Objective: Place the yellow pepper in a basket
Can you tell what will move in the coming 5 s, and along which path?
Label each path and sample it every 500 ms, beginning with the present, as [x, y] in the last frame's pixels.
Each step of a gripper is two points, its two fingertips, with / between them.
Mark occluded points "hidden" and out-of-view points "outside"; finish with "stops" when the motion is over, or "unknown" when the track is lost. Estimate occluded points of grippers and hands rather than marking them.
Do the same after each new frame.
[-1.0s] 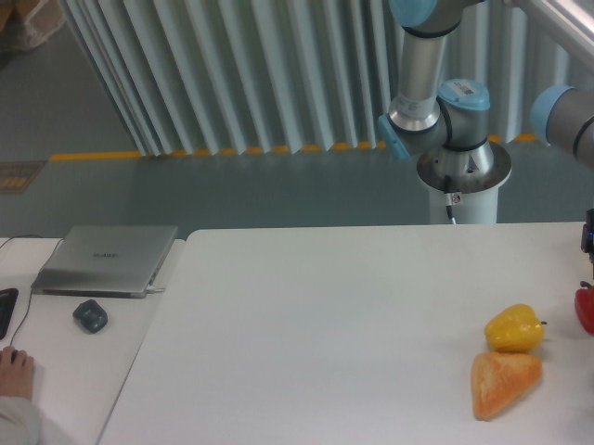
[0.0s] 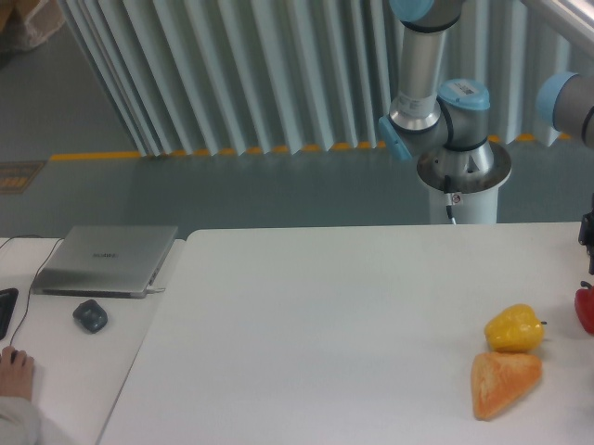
yellow bell pepper: [515, 328] [515, 328] [515, 328] [515, 328] [515, 328] [515, 328] [517, 325] [544, 298] [592, 262] hidden hidden
gripper: outside outside/[586, 270] [526, 314]/[503, 273] [526, 320]/[503, 278] [529, 338]/[503, 297] [532, 343]/[507, 302] [527, 341]/[512, 316] [552, 294]/[538, 282] outside outside outside

